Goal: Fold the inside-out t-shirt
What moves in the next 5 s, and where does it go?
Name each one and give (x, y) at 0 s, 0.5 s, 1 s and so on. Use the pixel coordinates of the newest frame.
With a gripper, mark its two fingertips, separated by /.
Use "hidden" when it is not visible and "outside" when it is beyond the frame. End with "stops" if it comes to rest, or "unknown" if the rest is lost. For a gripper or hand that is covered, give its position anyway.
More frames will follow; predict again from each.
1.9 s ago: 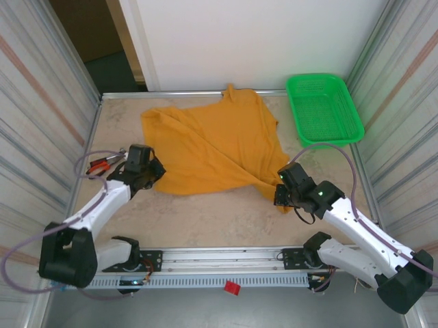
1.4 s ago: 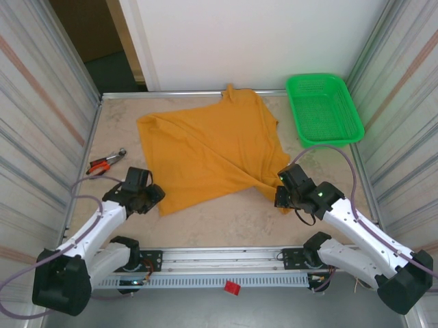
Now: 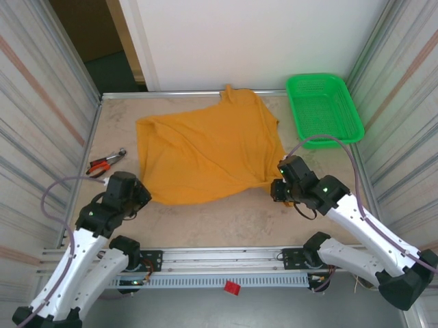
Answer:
orange t-shirt: (215, 151) (215, 155) (216, 157) (216, 157) (216, 157) (216, 157) (216, 157) (216, 157) (217, 155) (213, 129) (224, 116)
robot's left gripper: (147, 193)/(147, 193) (138, 201)/(138, 201) (138, 200)/(138, 200) (138, 200)/(138, 200) (139, 200)/(139, 200) (139, 199)/(139, 199) (139, 199)/(139, 199) (139, 198)/(139, 198) (139, 196)/(139, 196) (117, 129)/(117, 129) (74, 56)/(74, 56)
robot's right gripper: (274, 189)/(278, 189) (275, 198)/(290, 200) (288, 206)/(297, 211) (270, 219)/(283, 220) (294, 197)/(304, 203) (292, 205)/(299, 210) (296, 204)/(296, 204) (289, 199)/(297, 205) (293, 198)/(293, 198) (319, 117)/(319, 117) (383, 50)/(383, 50)

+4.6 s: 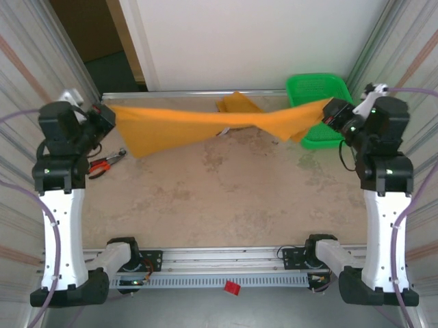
orange t-shirt: (212, 122) (227, 115) (216, 111) (212, 62) (225, 114) (226, 153) (226, 153) (225, 149) (224, 145) stops
robot's left gripper: (110, 110)/(110, 110) (74, 49)/(74, 49) (114, 39)/(114, 39) (101, 19)/(101, 19) (134, 126)/(134, 126) (141, 188)/(141, 188) (141, 195)/(141, 195) (140, 170)/(140, 170) (140, 161)/(140, 161) (135, 158)/(147, 146) (144, 173)/(156, 162)
robot's right gripper: (330, 102)/(330, 102) (383, 38)/(383, 38) (319, 12)/(319, 12) (331, 3)/(331, 3) (304, 126)/(304, 126) (303, 186)/(303, 186) (304, 190)/(304, 190) (300, 167)/(300, 167) (298, 149)/(298, 149) (287, 136)/(296, 144) (267, 163)/(275, 166)

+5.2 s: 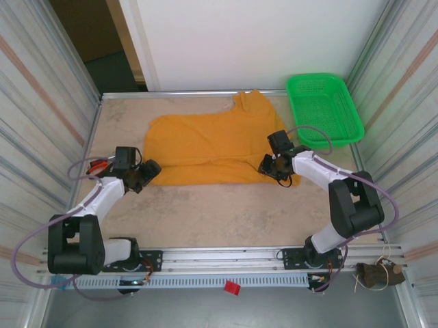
robot's left gripper: (146, 181)/(158, 170) (149, 183)/(161, 172) (148, 183)/(160, 172) (148, 182)/(160, 171) (148, 182)/(160, 171) (148, 180)/(159, 169) (148, 178)/(159, 167) (150, 177)/(162, 166) (141, 178)/(153, 167) (143, 186)/(152, 178) (146, 182)/(146, 182)
robot's right gripper: (263, 171)/(270, 174) (265, 176)/(265, 176) (264, 154)/(264, 154) (261, 168)/(268, 172) (261, 171)/(266, 174) (264, 171)/(264, 171) (260, 141)/(260, 141) (254, 125)/(262, 130) (275, 145)/(287, 152) (283, 173)/(294, 178) (290, 178)/(290, 178)

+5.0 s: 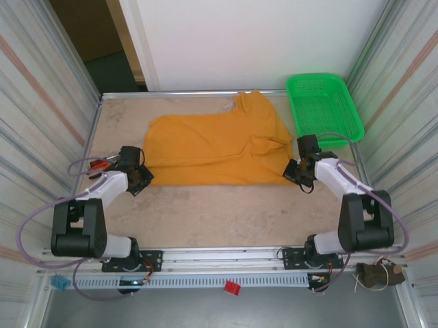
orange t-shirt: (224, 145) (225, 156) (226, 159) (226, 159) (226, 159) (226, 159) (226, 159) (226, 159) (226, 159) (226, 159) (226, 165)
robot's left gripper: (146, 182)/(146, 182) (135, 196)/(144, 188) (142, 183)/(149, 176) (145, 184)/(151, 179) (147, 179)/(147, 179) (145, 182)/(149, 179) (148, 180)/(148, 180) (145, 166)/(145, 166) (138, 168)/(146, 161) (141, 204)/(150, 195) (144, 207)/(144, 207)
robot's right gripper: (290, 178)/(290, 178) (299, 191)/(299, 191) (298, 194)/(298, 194) (298, 194)/(298, 194) (298, 194)/(298, 194) (298, 195)/(298, 195) (298, 195)/(298, 195) (299, 195)/(299, 195) (299, 195)/(299, 195) (299, 196)/(299, 196) (301, 200)/(301, 200)

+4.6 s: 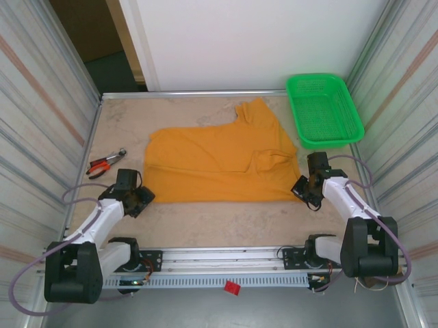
orange t-shirt: (226, 159) (226, 167) (224, 171) (224, 171) (223, 173) (220, 176) stops
robot's left gripper: (141, 207)/(150, 198) (141, 208)/(141, 208) (130, 206)/(138, 196) (153, 194)/(163, 186) (157, 194)/(166, 186) (148, 209)/(158, 199) (132, 151)/(143, 141) (135, 156)/(146, 149) (141, 148)/(141, 148) (141, 141)/(141, 141) (142, 141)/(142, 141)
robot's right gripper: (299, 196)/(299, 196) (299, 202)/(300, 203) (298, 171)/(307, 178) (283, 166)/(290, 170) (278, 182)/(288, 188) (289, 190)/(299, 197) (270, 109)/(280, 114) (253, 103)/(262, 107) (247, 105)/(255, 109) (244, 108)/(252, 112) (246, 110)/(246, 110)

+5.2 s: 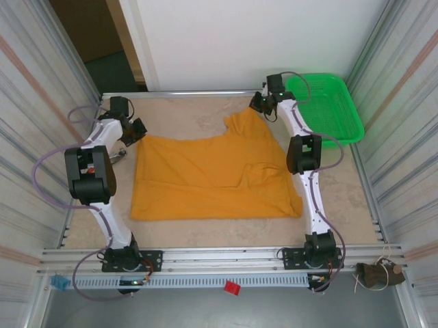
robot's left gripper: (142, 136)/(142, 136) (140, 135)/(140, 135) (139, 156)/(139, 156) (137, 166)/(137, 166) (133, 165)/(133, 165) (124, 171)/(134, 161) (147, 163)/(157, 154) (147, 167)/(158, 158) stops
robot's right gripper: (251, 105)/(251, 105) (263, 91)/(263, 91) (268, 126)/(268, 126) (274, 147)/(274, 147) (280, 152)/(280, 152) (279, 161)/(288, 165) (263, 160)/(271, 162) (269, 165)/(269, 165) (270, 157)/(270, 157) (267, 174)/(274, 176) (278, 163)/(287, 167)

